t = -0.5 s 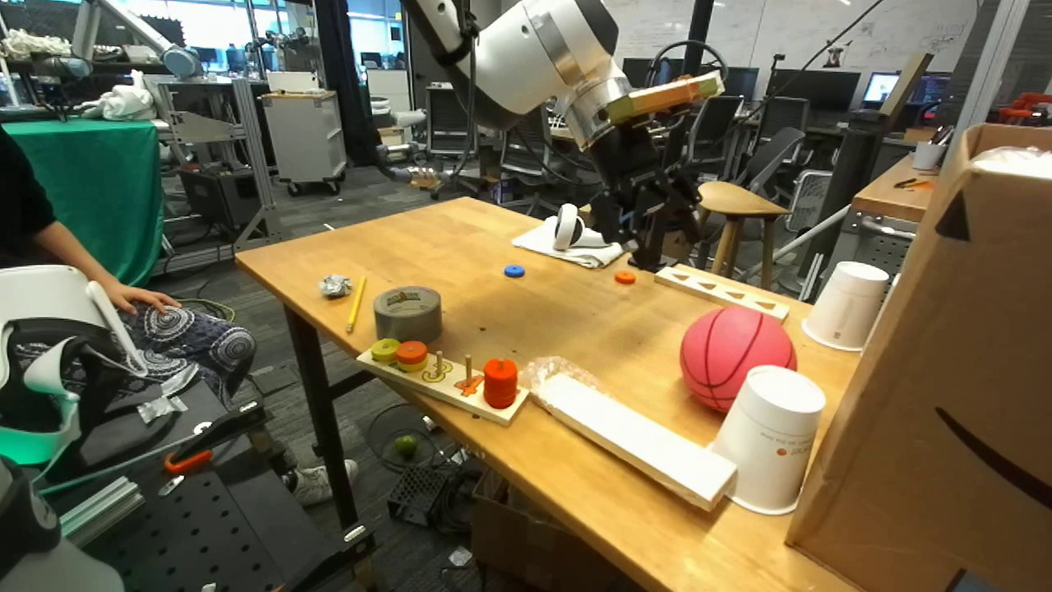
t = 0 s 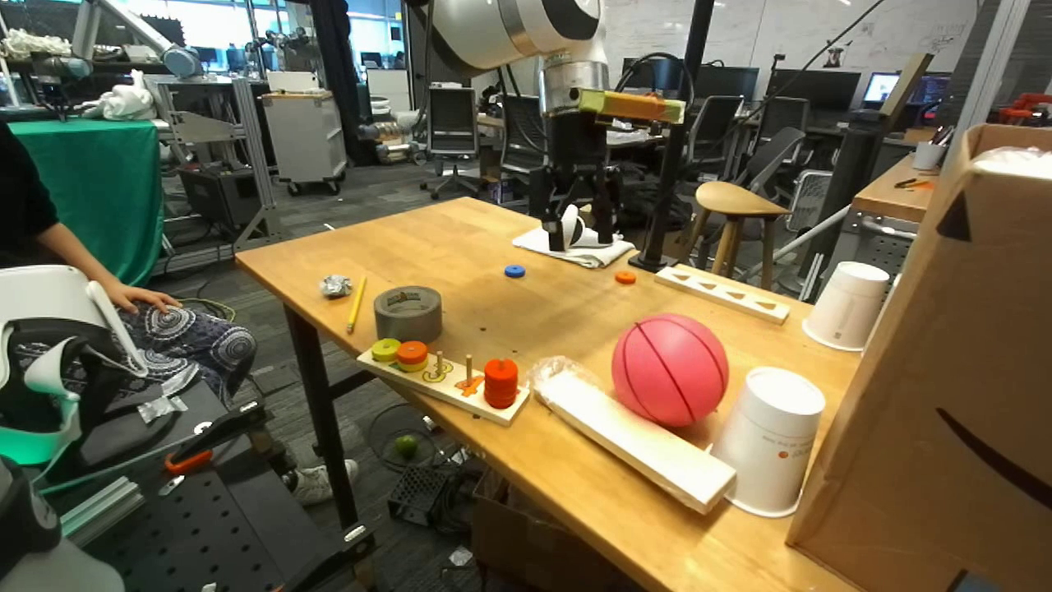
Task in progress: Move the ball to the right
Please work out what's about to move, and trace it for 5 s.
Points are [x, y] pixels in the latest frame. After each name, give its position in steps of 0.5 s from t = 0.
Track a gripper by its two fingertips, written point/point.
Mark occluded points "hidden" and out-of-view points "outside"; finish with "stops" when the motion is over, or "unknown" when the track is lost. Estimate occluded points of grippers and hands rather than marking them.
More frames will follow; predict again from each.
pink basketball: [671, 370] [677, 366] [683, 362] [691, 367] [698, 371] [690, 377] [688, 379] [692, 367] [684, 374] [679, 380] [677, 382]
gripper: [607, 244]/[562, 252] [596, 277]/[554, 270] [604, 329]/[560, 312] [600, 374]/[558, 353] [635, 345]/[597, 339] [670, 312]/[636, 327] [696, 318]/[656, 339] [679, 290]/[636, 310] [683, 293]/[629, 306] [708, 329]/[632, 323] [657, 343]/[577, 321]

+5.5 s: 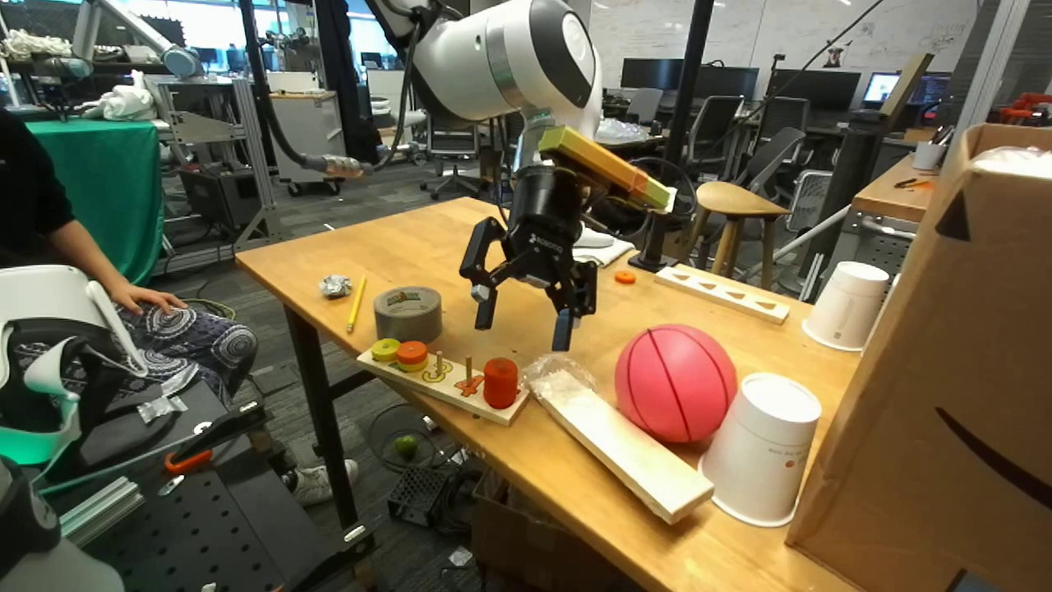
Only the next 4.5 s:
pink basketball: [676, 383] [676, 382] [680, 380] [699, 368] [694, 365] [690, 360] [687, 350] [730, 358] [760, 355] [790, 351]
gripper: [560, 352]/[488, 332] [575, 370]/[505, 355] [607, 362]/[551, 360] [663, 320]/[634, 335] [685, 324]/[657, 350] [676, 321]/[641, 348] [675, 317]/[644, 348] [730, 320]/[710, 358] [885, 223]/[899, 267] [837, 218]/[822, 270]

